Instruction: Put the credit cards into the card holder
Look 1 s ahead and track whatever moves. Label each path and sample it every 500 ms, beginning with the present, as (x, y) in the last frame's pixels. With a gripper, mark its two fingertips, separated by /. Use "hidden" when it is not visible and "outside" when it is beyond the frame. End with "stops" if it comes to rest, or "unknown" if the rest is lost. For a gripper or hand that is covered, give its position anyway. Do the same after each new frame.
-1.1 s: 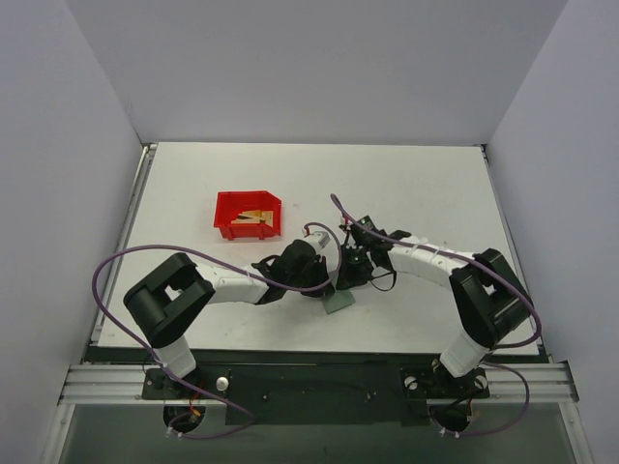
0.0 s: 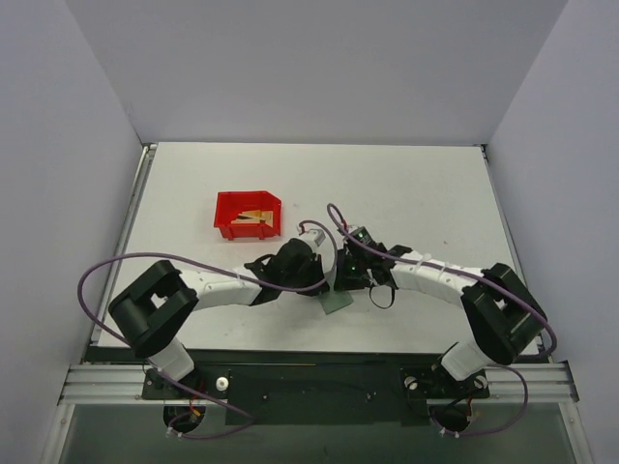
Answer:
robot's left gripper: (328, 287)/(329, 287) (276, 254)/(300, 254) (247, 268)/(273, 267)
robot's right gripper: (335, 287)/(337, 287) (361, 260)/(381, 262) (387, 259)/(419, 268)

